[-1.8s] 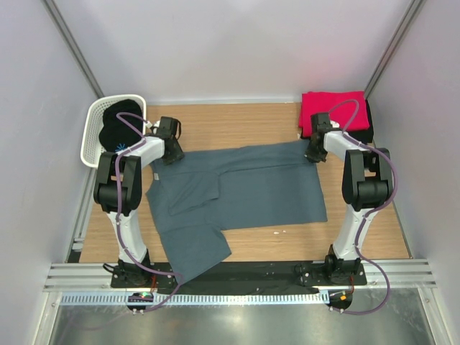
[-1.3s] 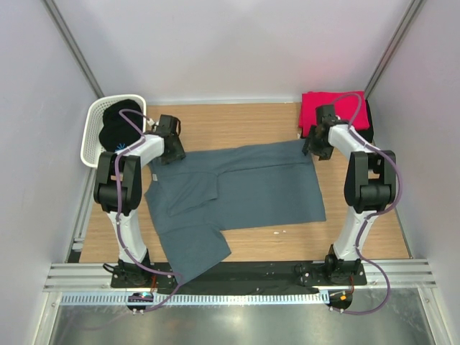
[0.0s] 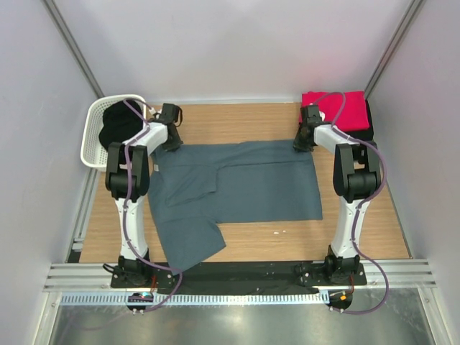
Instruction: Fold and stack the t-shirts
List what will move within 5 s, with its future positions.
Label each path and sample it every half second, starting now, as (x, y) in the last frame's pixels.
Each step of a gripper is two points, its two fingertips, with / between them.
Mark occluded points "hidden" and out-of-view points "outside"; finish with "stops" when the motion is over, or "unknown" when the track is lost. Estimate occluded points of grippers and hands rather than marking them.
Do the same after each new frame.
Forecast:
robot's left gripper: (173, 150)/(174, 150) (165, 147)/(183, 140) (158, 216)/(175, 200) (165, 252)/(181, 235) (164, 261)/(181, 246) (166, 265)/(175, 257) (171, 257)/(171, 257) (172, 245)/(173, 245) (162, 258)/(175, 247) (165, 262)/(175, 254) (171, 259)/(171, 258)
robot's right gripper: (297, 149)/(299, 150) (289, 135)/(310, 143) (297, 187)/(318, 200) (298, 199)/(319, 212) (300, 202)/(321, 215) (303, 202)/(325, 215) (309, 200)/(330, 215) (309, 202)/(327, 216) (308, 206)/(326, 219) stops

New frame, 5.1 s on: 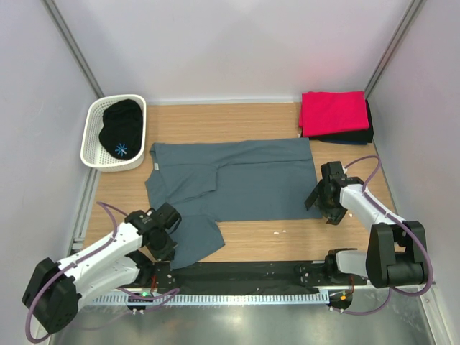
grey-blue t-shirt: (226, 190) (226, 189) (227, 188) (227, 183) (229, 175) (230, 171) stops
robot's left gripper: (171, 258)/(171, 258) (172, 247)/(172, 247) (171, 241)/(171, 241) (170, 221)/(171, 221) (160, 184)/(160, 184) (159, 165)/(159, 165) (159, 157)/(159, 157) (160, 155)/(161, 155) (161, 156)/(161, 156) (163, 151)/(163, 151) (164, 150)/(164, 149)
robot's right gripper: (309, 209)/(327, 222) (312, 210)/(325, 220) (317, 216)/(319, 217) (318, 201)/(318, 202) (315, 180)/(315, 180) (320, 182)/(320, 182) (323, 188)/(323, 188) (320, 185)/(320, 185) (318, 178)/(318, 178) (316, 176)/(316, 176) (316, 174)/(316, 175)

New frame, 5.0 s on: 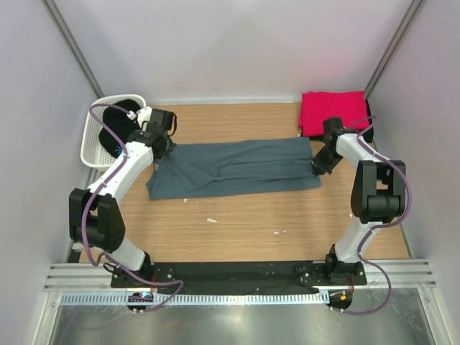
robot's left gripper: (164, 150)/(164, 149) (166, 147)/(166, 146) (171, 141)/(171, 141) (170, 145)/(170, 145) (168, 146)/(173, 143) (137, 135)/(159, 120) (126, 176)/(146, 158) (124, 175)/(143, 157) (124, 178)/(143, 159) (125, 178)/(143, 160) (127, 175)/(146, 157)
robot's right gripper: (316, 174)/(316, 175) (312, 160)/(322, 168) (314, 153)/(325, 163) (306, 156)/(317, 164) (277, 154)/(289, 158) (211, 168)/(225, 160) (191, 179)/(198, 173) (189, 182)/(197, 175) (190, 186)/(197, 180) (193, 178)/(194, 177) (209, 153)/(210, 152)

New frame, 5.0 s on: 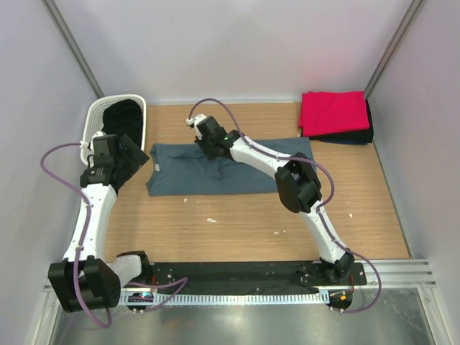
robot's left gripper: (127, 176)/(145, 157) (138, 175)/(154, 157) (159, 163)/(173, 145) (174, 163)/(182, 144) (178, 157)/(180, 151) (179, 150)/(179, 149) (178, 150)/(179, 149) (182, 136)/(182, 136) (185, 138)/(185, 137) (183, 137)/(183, 137) (177, 140)/(184, 135)
robot's right gripper: (208, 154)/(209, 153) (213, 151)/(215, 150) (222, 150)/(232, 143) (231, 146)/(242, 143) (231, 148)/(242, 146) (220, 151)/(229, 150) (218, 154)/(226, 152) (219, 152)/(224, 151) (218, 151)/(223, 150) (215, 153)/(220, 152) (214, 153)/(217, 153)

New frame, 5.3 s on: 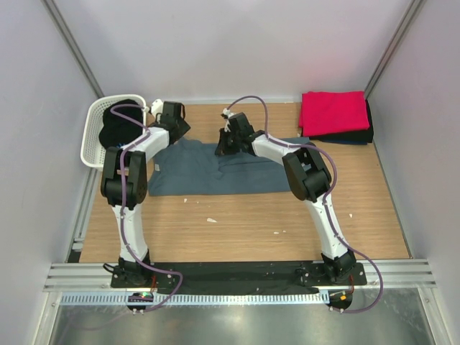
robot's left gripper: (176, 136)/(185, 128) (178, 137)/(186, 130) (179, 138)/(187, 133) (182, 138)/(183, 137) (181, 135)/(181, 135) (177, 139)/(177, 138) (175, 151)/(175, 151) (177, 164)/(177, 164) (177, 166)/(177, 166) (177, 177)/(177, 177) (175, 174)/(175, 174)
robot's right gripper: (216, 154)/(216, 154) (219, 150)/(219, 150) (221, 149)/(221, 149) (222, 151)/(222, 151) (222, 151)/(222, 151) (222, 151)/(222, 151) (223, 152)/(223, 152) (220, 154)/(228, 152) (222, 137)/(231, 136) (214, 149)/(216, 149) (218, 168)/(218, 168)

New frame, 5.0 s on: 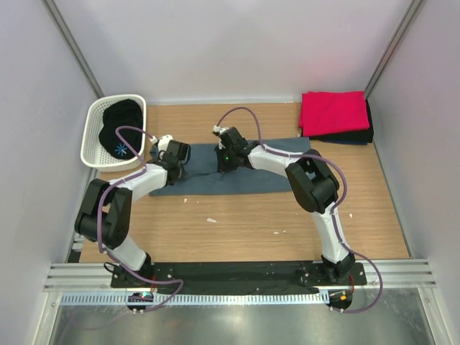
grey-blue t-shirt: (234, 167) (234, 167) (234, 167) (236, 167) (243, 168) (247, 176) (252, 179) (254, 180) (254, 180) (248, 178) (244, 176)
robot's left gripper: (175, 174)/(175, 174) (165, 167)/(179, 161) (180, 166)/(192, 150) (185, 172)/(195, 155) (191, 155)/(205, 143) (203, 142)/(218, 133) (220, 134)/(234, 124) (225, 131)/(239, 122) (225, 132)/(239, 123) (229, 130)/(242, 119) (233, 126)/(246, 116)
robot's right gripper: (219, 170)/(219, 170) (223, 171)/(223, 171) (255, 127)/(264, 127) (274, 161)/(281, 161) (277, 174)/(282, 175) (261, 199)/(266, 199) (252, 209)/(258, 208) (249, 185)/(263, 181) (265, 203)/(281, 200) (249, 206)/(264, 205) (250, 214)/(266, 215)

